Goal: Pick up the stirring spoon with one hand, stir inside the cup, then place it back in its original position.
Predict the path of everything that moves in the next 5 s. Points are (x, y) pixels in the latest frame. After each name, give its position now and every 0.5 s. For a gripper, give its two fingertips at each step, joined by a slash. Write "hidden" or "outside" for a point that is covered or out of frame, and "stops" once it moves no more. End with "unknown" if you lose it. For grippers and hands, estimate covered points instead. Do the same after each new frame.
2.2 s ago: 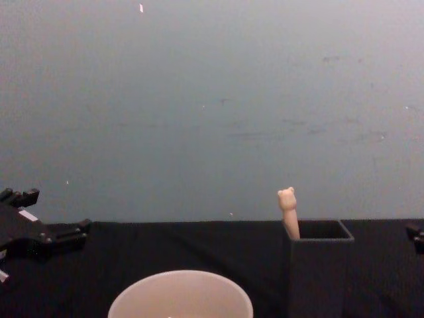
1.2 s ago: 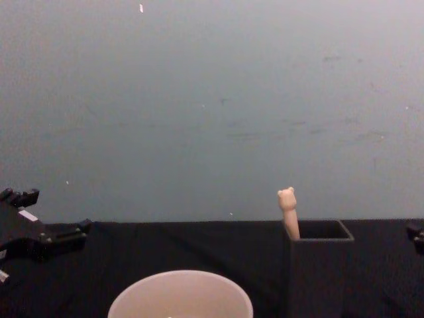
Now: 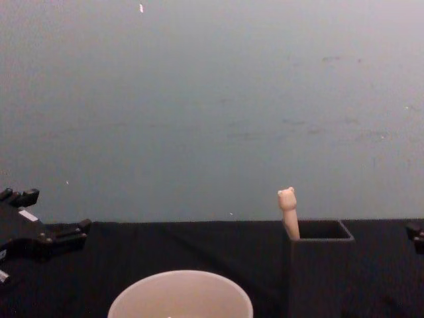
robot's right gripper: (415, 230)/outside (415, 230)/outside (414, 227)/outside (410, 215)/outside (349, 206)/(391, 183) (291, 230)/(331, 205) (270, 220)/(309, 197) (261, 215)/(300, 193) (258, 224)/(297, 201) (257, 226)/(296, 202) (261, 222)/(291, 204)

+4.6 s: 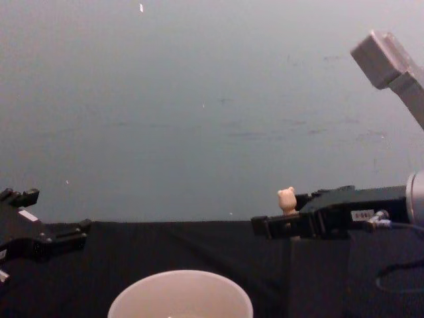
metal spoon with beige bear handle: (297, 256) (297, 256) (298, 255) (299, 245) (299, 197) (295, 159) (285, 130) (240, 145) (203, 182) (189, 219) (180, 250)
robot's right gripper: (257, 225)/(296, 202) (263, 221)/(289, 205) (274, 215)/(283, 210) (275, 210)/(281, 207) (281, 151)/(288, 148) (279, 104)/(286, 101) (274, 75)/(282, 73) (222, 93)/(230, 91) (180, 131)/(189, 128) (180, 168)/(188, 164) (162, 203)/(170, 198)

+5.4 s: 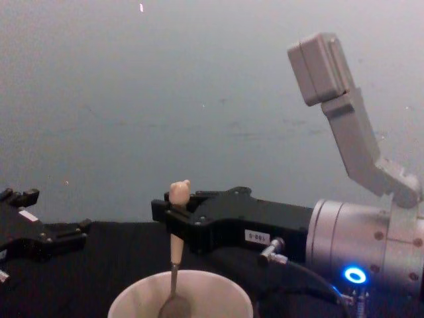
metal spoon with beige bear handle: (176, 258) (184, 265) (183, 272) (182, 279) (183, 278) (186, 267) (189, 256) (194, 271) (195, 285) (170, 281) (173, 261)
robot's right gripper: (160, 206)/(168, 201) (166, 215)/(174, 210) (184, 216)/(192, 211) (181, 223)/(189, 218) (153, 228)/(162, 222) (147, 209)/(156, 203) (173, 206)/(181, 200) (189, 215)/(197, 210) (177, 231)/(185, 225) (150, 228)/(159, 221) (152, 209)/(160, 203)

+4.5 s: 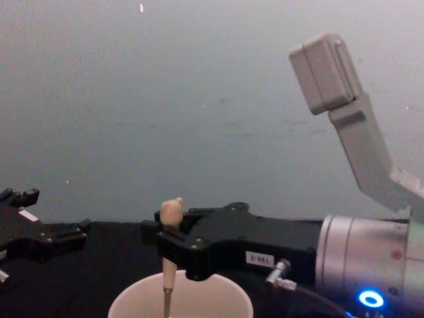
metal spoon with beige bear handle: (169, 281) (174, 260) (176, 267) (177, 278) (179, 289) (177, 277) (176, 263) (185, 264) (194, 222) (209, 167) (260, 137)
robot's right gripper: (149, 227)/(159, 221) (153, 208)/(162, 202) (176, 212)/(185, 206) (185, 227)/(193, 221) (162, 237)/(171, 230) (144, 222)/(153, 215) (157, 212)/(166, 206) (168, 214)/(176, 209) (178, 174)/(186, 169) (190, 111)/(199, 107) (248, 83)/(256, 79)

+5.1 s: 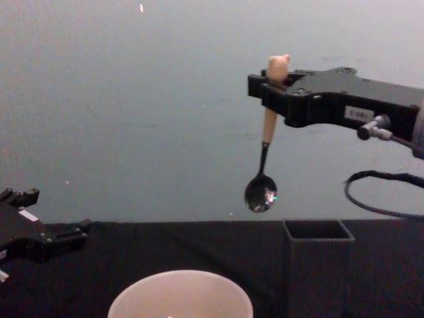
metal spoon with beige bear handle: (268, 134) (301, 134) (312, 156) (316, 193) (320, 228) (318, 249) (315, 256) (307, 259) (297, 256) stops
robot's right gripper: (256, 82)/(265, 79) (288, 83)/(297, 80) (297, 104)/(306, 100) (301, 139)/(310, 135) (306, 180)/(314, 177) (303, 201)/(312, 198) (300, 213)/(309, 209) (292, 214)/(314, 205) (280, 218)/(324, 200) (274, 204)/(324, 185) (318, 124)/(374, 107)

